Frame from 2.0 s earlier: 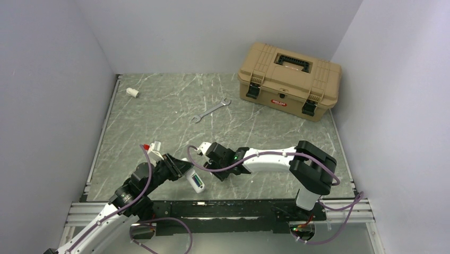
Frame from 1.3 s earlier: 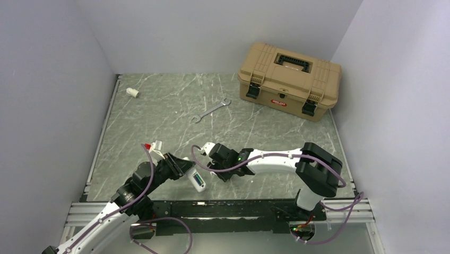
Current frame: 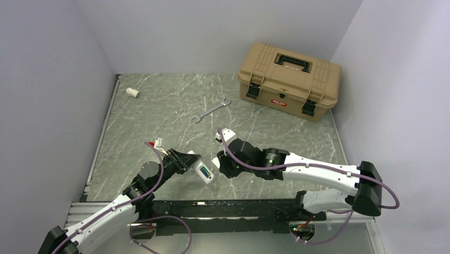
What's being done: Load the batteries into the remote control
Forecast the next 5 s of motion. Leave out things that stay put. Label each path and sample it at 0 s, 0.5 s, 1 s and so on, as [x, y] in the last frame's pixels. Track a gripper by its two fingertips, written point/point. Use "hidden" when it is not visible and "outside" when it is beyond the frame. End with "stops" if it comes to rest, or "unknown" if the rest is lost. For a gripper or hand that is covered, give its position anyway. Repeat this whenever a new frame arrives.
white battery cover: [217, 163] [209, 166] [206, 168] [203, 170] [203, 170] [203, 170] [203, 170] [203, 170] [203, 170] hidden [205, 171]
robot's right gripper: [221, 169]/[225, 166] [212, 170]/[217, 166] [208, 172]/[213, 169] [207, 174]/[211, 170] [207, 175]/[211, 171] [207, 174]/[211, 170] [207, 174]/[212, 170] [206, 174]/[212, 169] [205, 174]/[213, 167] [204, 175]/[214, 165] [210, 166]/[224, 154]

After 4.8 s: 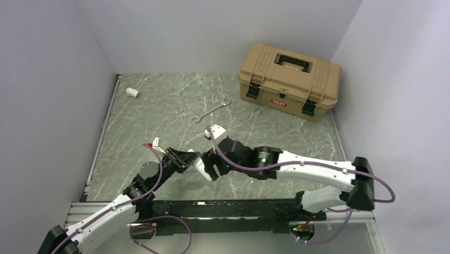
robot's right gripper: [206, 169]/[219, 157] [214, 175]/[225, 164] [210, 179]/[220, 170] [210, 179]/[220, 171] [208, 181]/[216, 174] [208, 179]/[212, 175] [207, 178]/[210, 175] [206, 178]/[209, 175] stops

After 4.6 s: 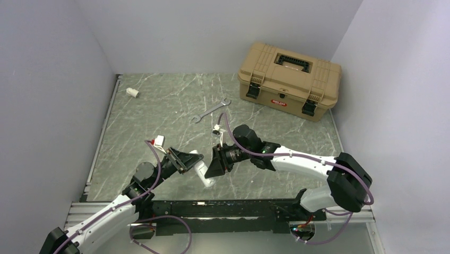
robot's right gripper: [205, 176]/[207, 173] [203, 177]/[206, 175] [201, 176]/[204, 171] [199, 175]/[205, 167] [199, 172]/[205, 164] [206, 163]/[212, 156] [216, 167]/[217, 167] [214, 169]/[214, 168] stops

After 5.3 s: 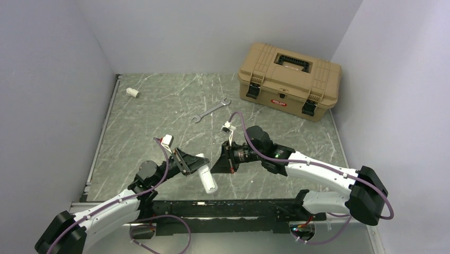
robot's right gripper: [211, 170]/[211, 170] [210, 171]/[210, 171] [210, 171]/[210, 171] [210, 172]/[210, 171] [210, 172]/[210, 172] [209, 172]/[209, 171] [209, 172]/[209, 171] [209, 171]/[209, 170] [213, 166]/[215, 163] [224, 186]/[222, 168] [217, 196]/[213, 183]

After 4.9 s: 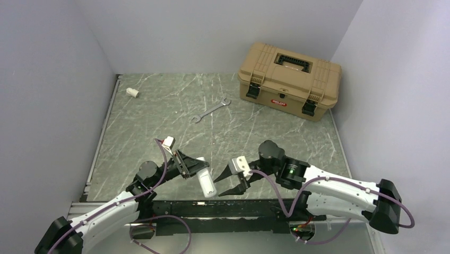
robot's right gripper: [218, 195]/[214, 183] [212, 197]/[207, 185] [210, 196]/[205, 186] [209, 196]/[205, 187] [208, 196]/[204, 187] [208, 195]/[204, 186] [208, 194]/[204, 186] [208, 196]/[204, 187] [208, 197]/[204, 185] [218, 183]/[219, 174] [211, 179]/[220, 172]

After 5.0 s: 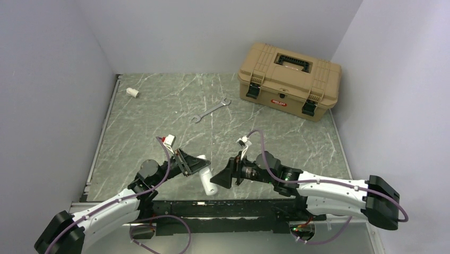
white remote control: [207, 175] [207, 175] [207, 175] [207, 175] [206, 174] [206, 174] [207, 173] [214, 166] hidden [252, 171] [252, 171]
white battery cover: [208, 181] [208, 180] [208, 180] [208, 180] [208, 180] [207, 180] [208, 178] [216, 171] hidden hidden hidden
robot's left gripper: [209, 162]/[210, 161] [210, 161]/[210, 161] [209, 161]/[210, 161] [209, 161]/[210, 161] [209, 161]/[210, 160] [210, 160]/[210, 160] [209, 160]/[210, 159] [206, 161]/[210, 158] [192, 158]/[203, 155] stops
robot's right gripper: [211, 179]/[219, 173] [208, 184]/[212, 181] [208, 184]/[210, 182] [206, 184]/[210, 181] [206, 184]/[210, 181] [205, 185]/[207, 183] [205, 185]/[206, 183] [217, 171]/[220, 170] [248, 168]/[253, 167] [255, 175]/[259, 173] [254, 177]/[261, 174]

